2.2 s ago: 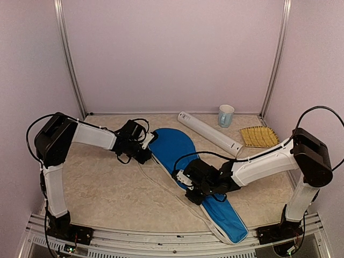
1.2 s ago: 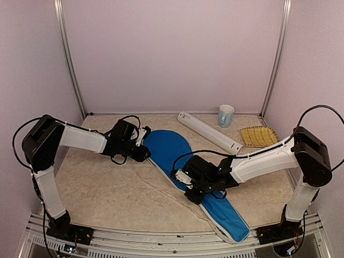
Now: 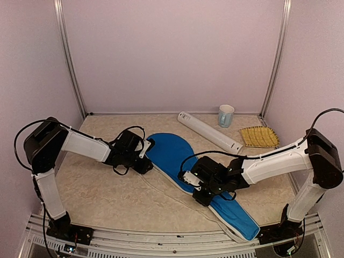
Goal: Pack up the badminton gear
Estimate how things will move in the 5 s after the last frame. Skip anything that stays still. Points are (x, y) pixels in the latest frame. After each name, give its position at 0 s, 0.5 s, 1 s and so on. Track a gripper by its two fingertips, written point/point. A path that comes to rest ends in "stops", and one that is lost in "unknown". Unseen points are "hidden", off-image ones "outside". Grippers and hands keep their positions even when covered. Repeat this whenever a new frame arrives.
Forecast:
blue racket bag: (195, 181) (198, 180) (197, 180) (186, 176) (175, 171) (174, 170) (172, 168) (164, 166) (159, 164) (157, 162) (156, 160)
robot's left gripper: (145, 162)/(152, 167) (151, 160)/(153, 162) (153, 162)/(154, 163) (162, 175)/(162, 175) (151, 166)/(152, 166) (152, 164)/(152, 165) (156, 169)/(156, 169) (160, 192)/(160, 192) (149, 180)/(149, 180) (149, 179)/(149, 179) (156, 193)/(156, 193)
robot's right gripper: (194, 197)/(195, 196) (196, 196)/(197, 195) (196, 196)/(196, 195) (178, 189)/(179, 189) (170, 188)/(175, 181) (188, 197)/(195, 190) (181, 194)/(185, 192) (174, 188)/(179, 186) (184, 206)/(189, 193) (183, 222)/(183, 207) (171, 217)/(172, 209)

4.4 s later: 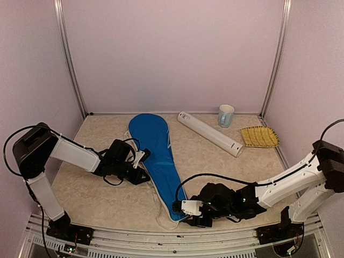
blue racket bag: (157, 162) (156, 161) (155, 159) (153, 159) (154, 158) (157, 158) (159, 158) (157, 160) (149, 160) (145, 155) (151, 155)
robot's left gripper: (149, 179)/(149, 179) (155, 190)/(155, 190) (153, 214)/(153, 214) (152, 220)/(152, 221) (150, 197)/(156, 201) (127, 165)/(140, 163) (135, 164)/(144, 163) (134, 150)/(135, 150) (152, 108)/(152, 108) (169, 117)/(173, 116) (138, 131)/(152, 126)
robot's right gripper: (184, 222)/(185, 207) (172, 217)/(172, 209) (166, 214)/(167, 209) (160, 213)/(161, 210) (170, 215)/(173, 208) (174, 202)/(182, 188) (179, 172)/(190, 163) (172, 171)/(179, 167) (151, 173)/(155, 169) (173, 172)/(183, 166) (207, 139)/(223, 133)

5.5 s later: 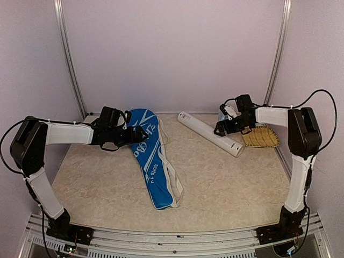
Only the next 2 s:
white shuttlecock tube: (210, 134) (192, 144) (173, 146) (176, 146) (178, 146)
robot's left gripper: (132, 140)/(147, 136) (125, 144)/(141, 140) (124, 143)/(140, 139) (123, 137)/(138, 133) (110, 127)/(126, 122)
robot's right gripper: (214, 133)/(228, 129) (192, 153)/(202, 154) (179, 157)/(189, 156) (179, 154)/(190, 153) (189, 138)/(202, 134)

